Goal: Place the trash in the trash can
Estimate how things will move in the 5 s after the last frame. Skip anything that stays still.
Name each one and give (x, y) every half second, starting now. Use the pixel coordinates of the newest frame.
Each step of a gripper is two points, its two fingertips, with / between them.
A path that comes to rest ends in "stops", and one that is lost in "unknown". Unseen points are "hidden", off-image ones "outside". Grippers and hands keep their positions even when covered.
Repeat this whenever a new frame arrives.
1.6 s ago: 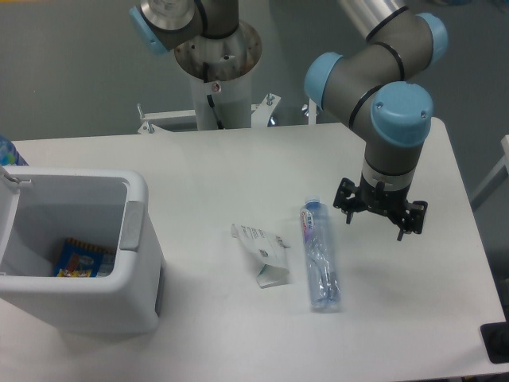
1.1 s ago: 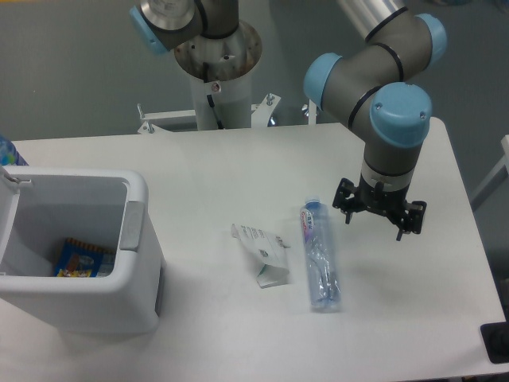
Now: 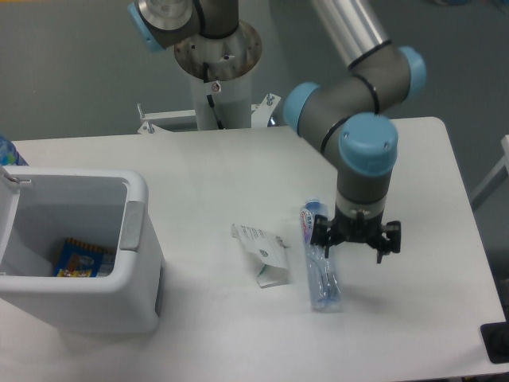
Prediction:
clear plastic bottle: (320, 256) (320, 256) (320, 256) (320, 256) (320, 256) (319, 256) (318, 260) (319, 269) (322, 282) (312, 287) (279, 274)
gripper: (378, 258)/(330, 254) (359, 272)/(314, 270) (357, 288)/(312, 287) (354, 292)/(309, 291) (354, 294)/(309, 293) (339, 295)/(305, 294) (334, 297)/(309, 296) (339, 304)/(313, 304) (354, 320)/(324, 319) (349, 324)/(315, 320) (318, 304)/(280, 294)

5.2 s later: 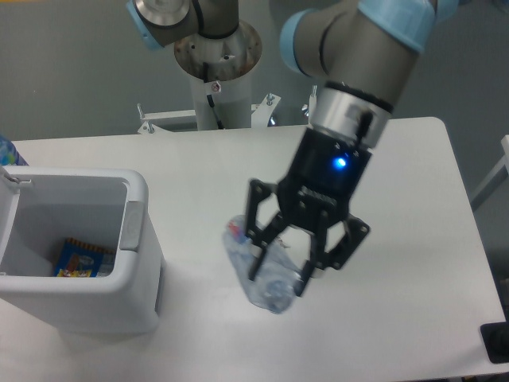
clear plastic bottle: (259, 264) (173, 237) (71, 220) (56, 245) (76, 244) (71, 239) (66, 236) stops
gripper: (297, 291)/(256, 277) (194, 261)/(151, 234) (86, 247)/(43, 214) (52, 279)/(13, 247) (55, 276)/(15, 241) (87, 279)/(31, 231) (246, 285)/(187, 255) (320, 272)/(267, 261) (326, 256)/(278, 254) (327, 248)/(281, 249) (310, 253)/(265, 254)

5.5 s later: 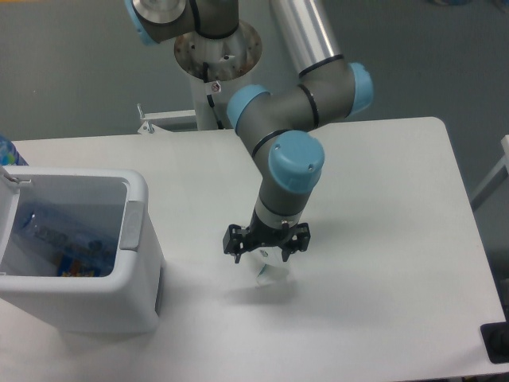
white plastic wrapper: (263, 254) (263, 254) (269, 257) (274, 261) (282, 273) (294, 288) (291, 284) (231, 264) (120, 242) (83, 250) (100, 263)
gripper: (281, 257)/(237, 259) (274, 257)/(242, 259) (266, 257)/(258, 258) (266, 258)/(264, 258) (287, 272)/(284, 273) (304, 289)/(302, 289) (309, 266)/(306, 267) (259, 228)/(255, 228) (110, 216)/(105, 215) (56, 200)/(37, 192) (115, 212)/(42, 183)

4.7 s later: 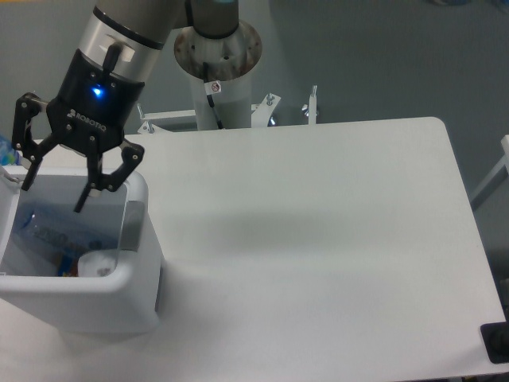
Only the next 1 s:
gripper: (91, 207)/(18, 176) (170, 228)/(99, 203) (307, 239)/(240, 230)

